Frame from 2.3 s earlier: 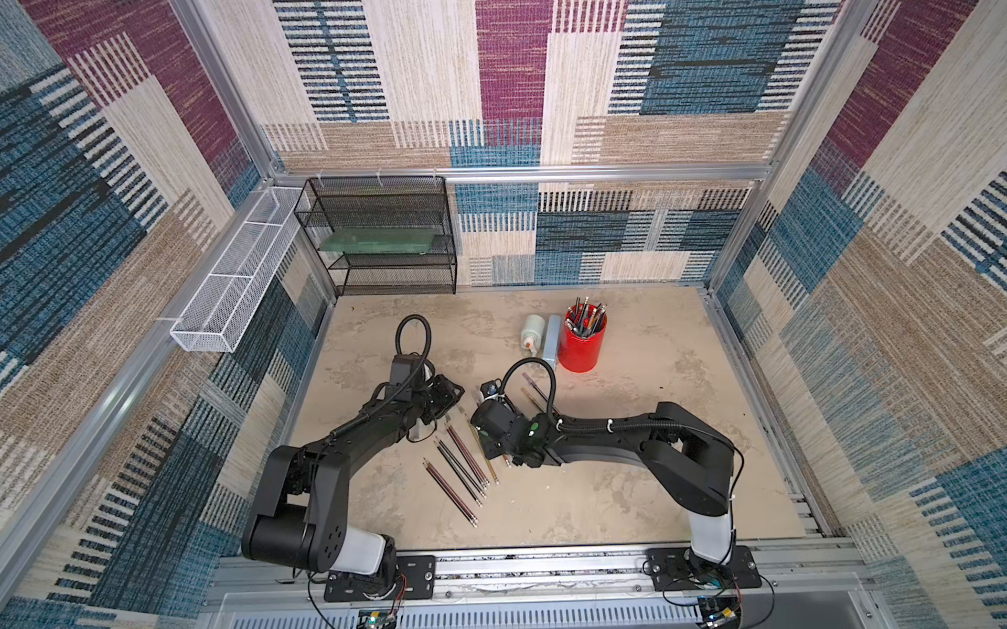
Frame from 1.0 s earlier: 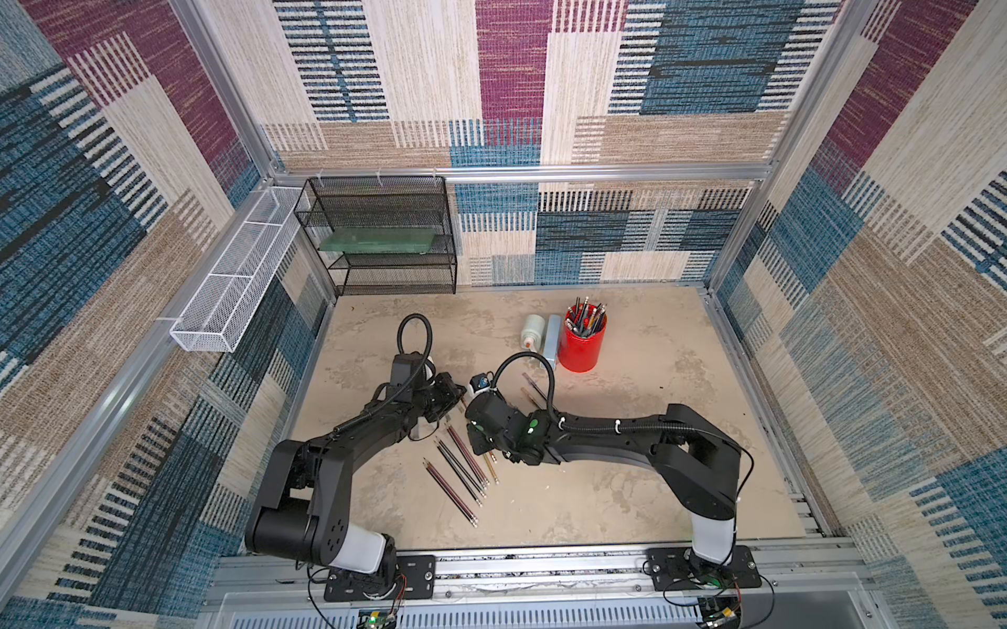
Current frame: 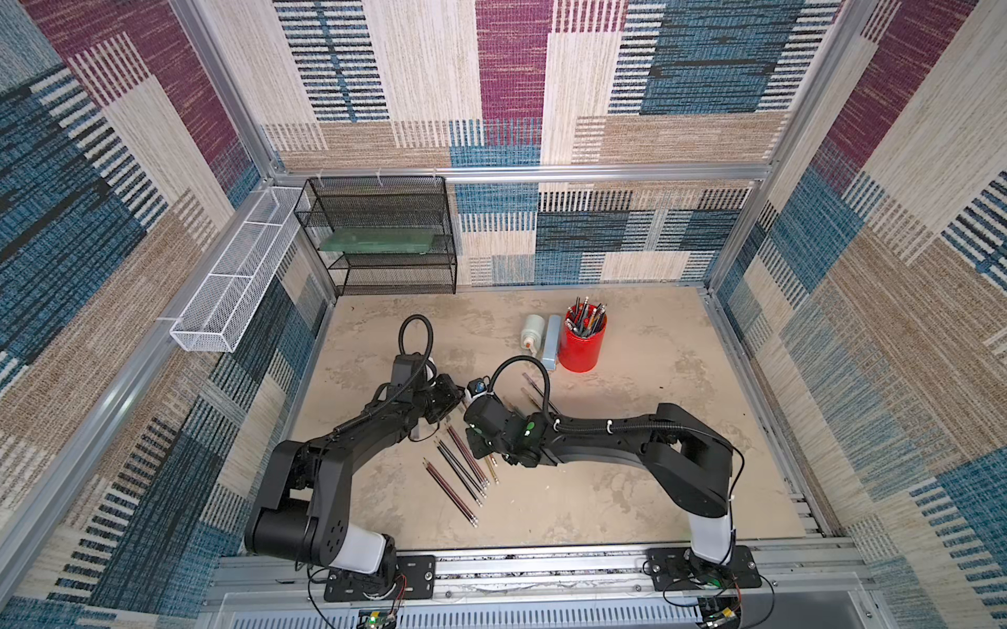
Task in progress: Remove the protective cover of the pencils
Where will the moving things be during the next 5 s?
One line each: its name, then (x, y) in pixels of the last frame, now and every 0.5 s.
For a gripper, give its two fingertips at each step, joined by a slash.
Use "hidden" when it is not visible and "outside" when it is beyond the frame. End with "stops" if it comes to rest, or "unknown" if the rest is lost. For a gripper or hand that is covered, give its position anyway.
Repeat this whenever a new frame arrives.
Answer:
tan pencil: (478, 431) (484, 439) (492, 447) (495, 447) (491, 444) stops
robot's right gripper: (473, 429)/(476, 428) (479, 438)/(482, 436) (488, 443)/(491, 442) (489, 442)/(492, 441) (487, 442)/(491, 440) (486, 442)/(491, 440) (481, 442)/(486, 440) (483, 439)/(488, 436) (500, 428)/(505, 426) stops

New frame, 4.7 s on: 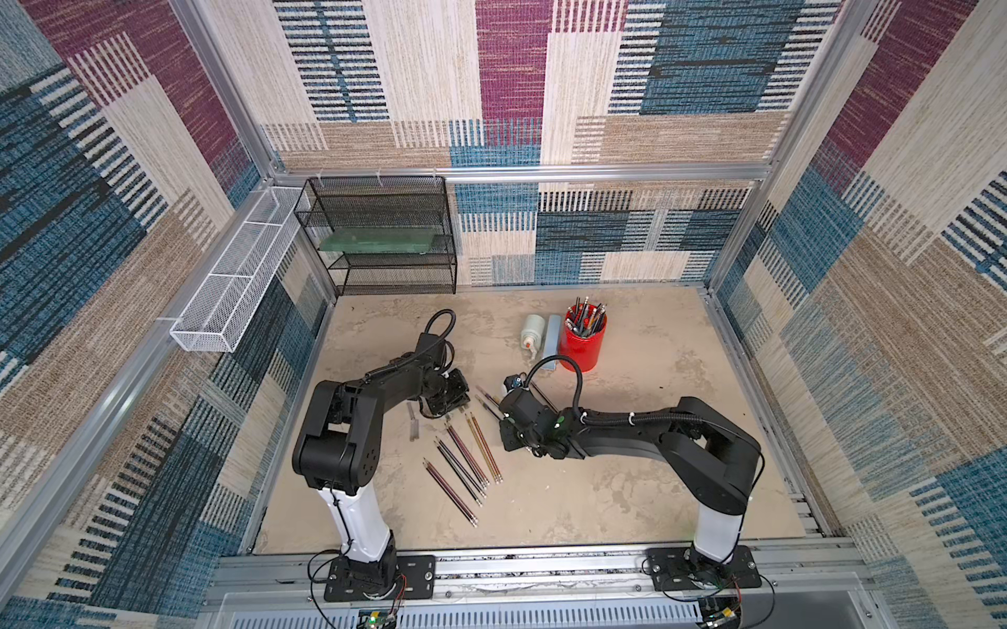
robot's left gripper: (467, 402)/(470, 400) (464, 402)/(469, 399) (466, 400)/(467, 399) (459, 398)/(461, 396) (433, 395)/(444, 387) (424, 397)/(436, 388) (429, 392)/(442, 383) (436, 391)/(444, 384) (446, 393)/(455, 385) (459, 394)/(467, 386) (468, 395)/(474, 388)
robot's right gripper: (504, 427)/(510, 425) (505, 427)/(511, 425) (503, 428)/(510, 426) (497, 428)/(503, 426) (498, 433)/(505, 430) (498, 430)/(503, 427) (498, 429)/(501, 427) (498, 430)/(501, 429) (497, 428)/(500, 427) (492, 426)/(495, 425) (484, 429)/(487, 428)

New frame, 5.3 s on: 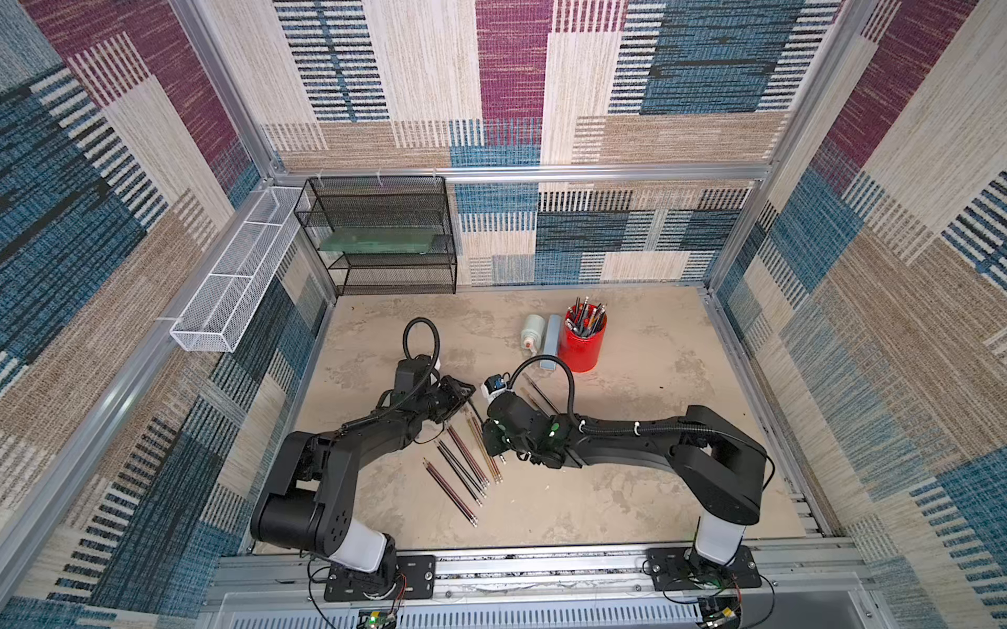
dark blue pencil: (488, 431) (488, 428) (487, 428) (487, 430) (489, 436) (492, 443) stops
robot's right gripper: (483, 427)/(485, 426) (482, 424)/(485, 422) (477, 424)/(486, 421) (481, 428)/(483, 426) (482, 434)/(485, 433) (482, 437)/(485, 436) (494, 446)/(496, 445) (500, 439)/(503, 439) stops

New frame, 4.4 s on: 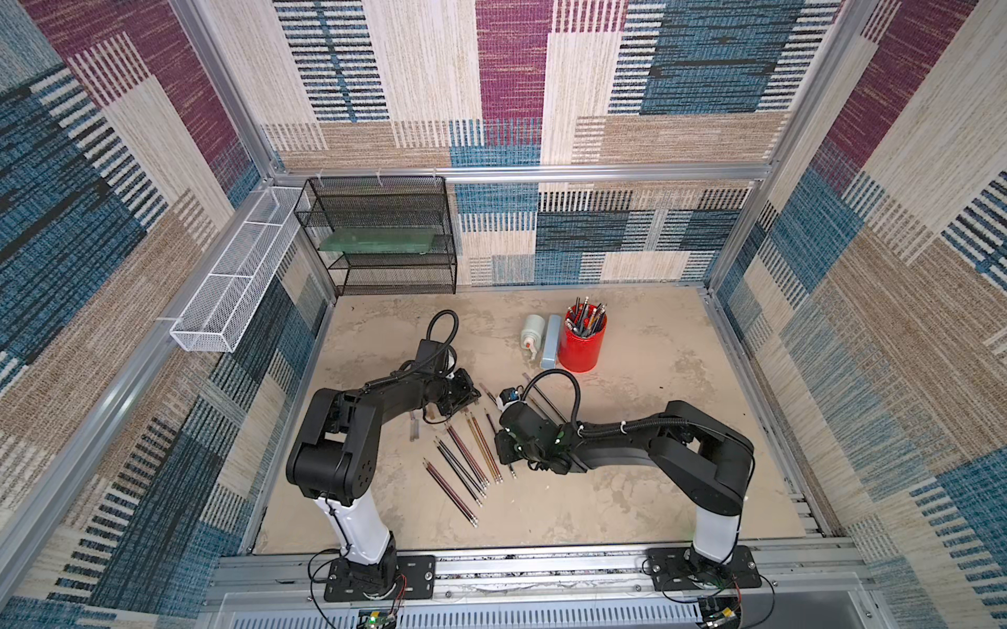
robot's right gripper: (496, 441)/(501, 440) (495, 440)/(500, 438) (502, 427)/(510, 424) (506, 424)/(515, 421) (507, 426)/(515, 424) (503, 423)/(511, 421) stops

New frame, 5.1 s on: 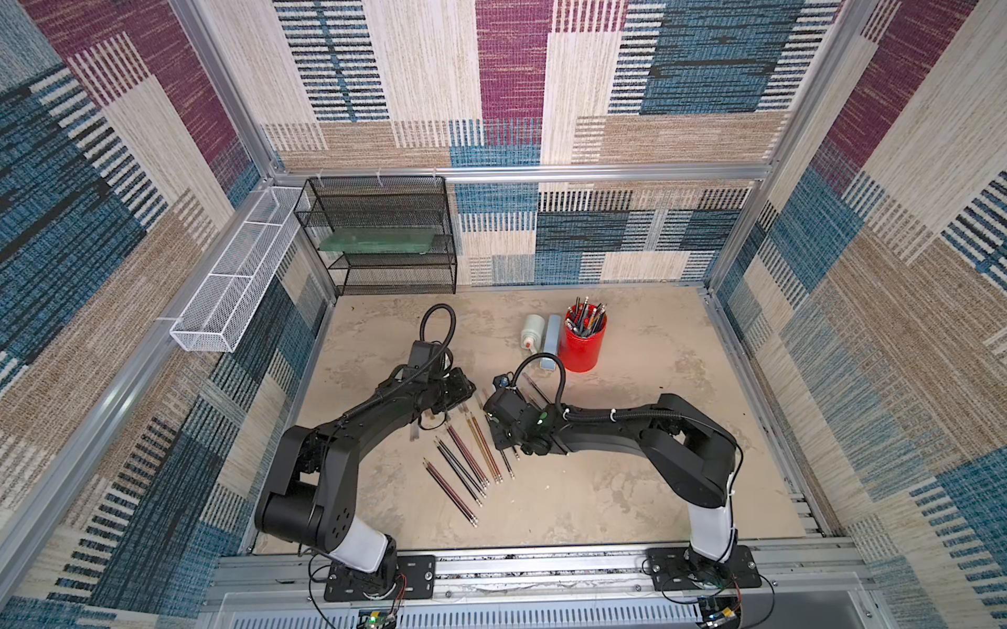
robot's left gripper: (468, 392)/(475, 388) (447, 391)/(459, 384) (438, 390)/(453, 381) (454, 388)/(465, 380) (475, 388)/(483, 381) (481, 385)/(486, 380) (481, 384)/(485, 381) (483, 382)/(484, 381) (482, 384)/(484, 383) (481, 383)/(482, 382) (473, 379)/(475, 378)

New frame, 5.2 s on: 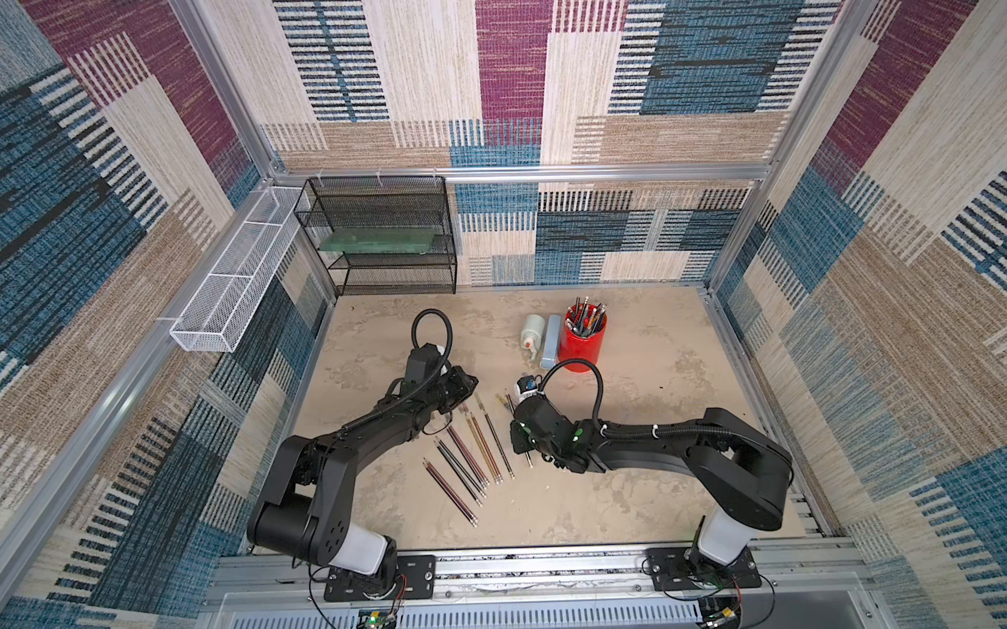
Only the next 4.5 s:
clear pencil cap: (475, 382) (477, 383) (479, 384) (480, 386) (480, 387) (481, 389) (484, 394) (486, 398) stops

